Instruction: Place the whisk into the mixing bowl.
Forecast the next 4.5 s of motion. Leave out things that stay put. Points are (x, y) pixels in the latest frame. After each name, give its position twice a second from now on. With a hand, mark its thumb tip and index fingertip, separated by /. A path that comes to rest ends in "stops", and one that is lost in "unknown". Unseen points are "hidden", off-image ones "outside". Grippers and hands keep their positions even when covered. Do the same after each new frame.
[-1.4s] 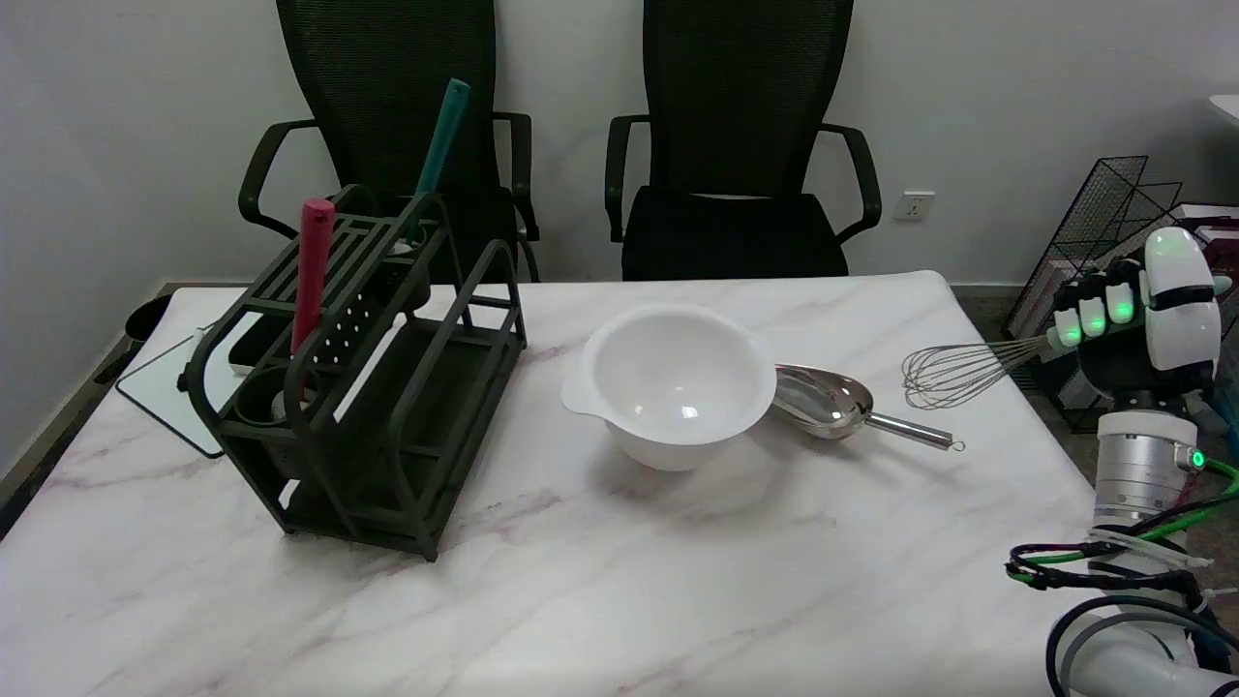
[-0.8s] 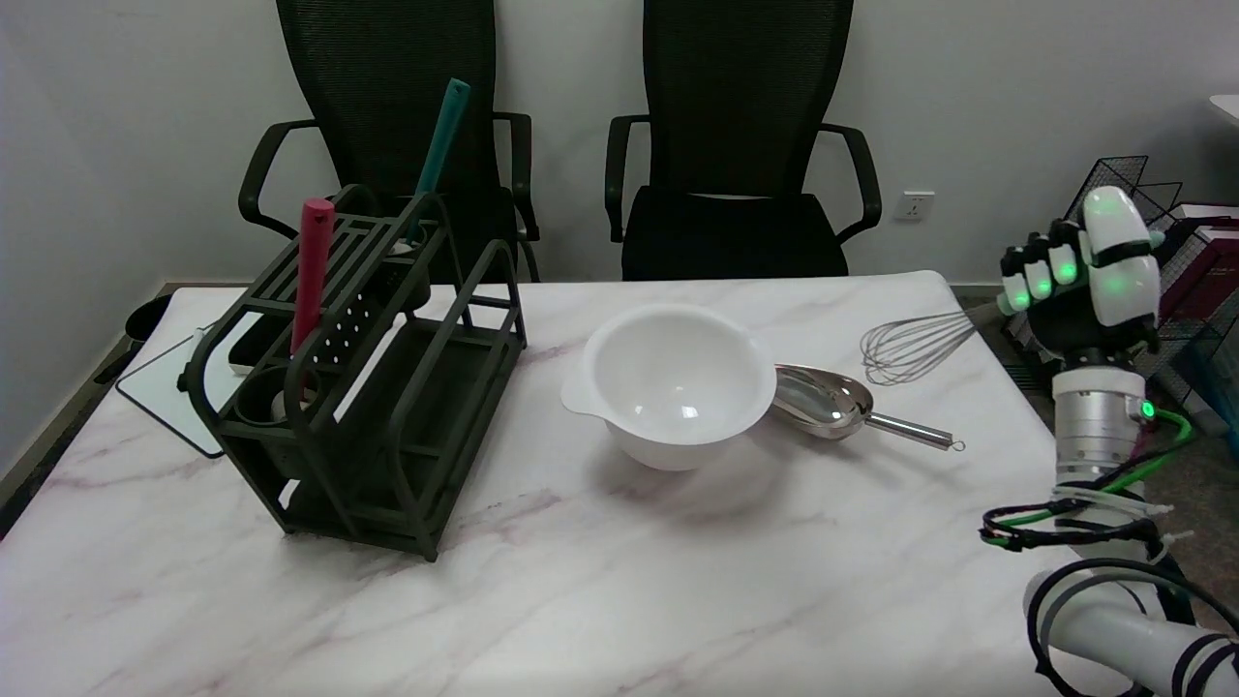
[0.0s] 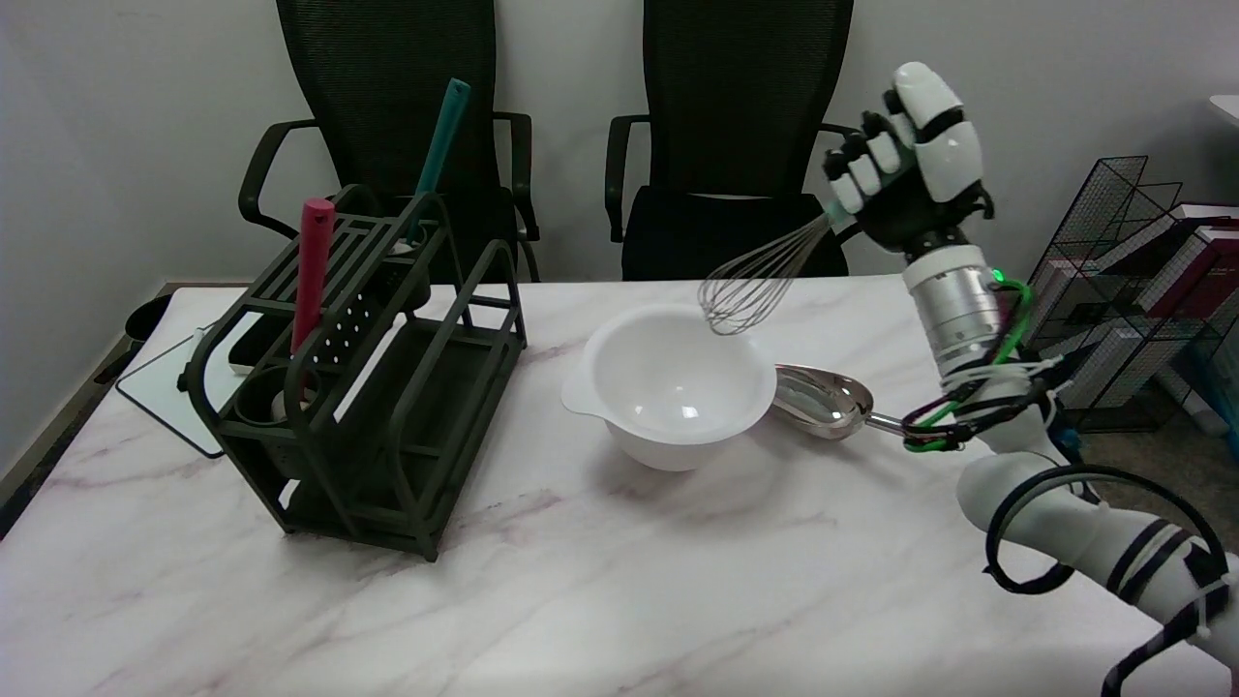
wire whisk with mint green handle: (809, 240) (747, 267) (722, 306) (707, 325) (704, 330) (701, 335) (699, 343) stops
five-fingered robot hand: (902, 81)/(889, 155) (815, 112)/(813, 186) (759, 157)/(769, 221) (734, 182)/(749, 242) (740, 183)/(731, 224) (745, 184)/(712, 205) (815, 132)/(778, 151) (923, 122)/(863, 141) (1018, 201)/(941, 237) (1074, 248)/(987, 294)

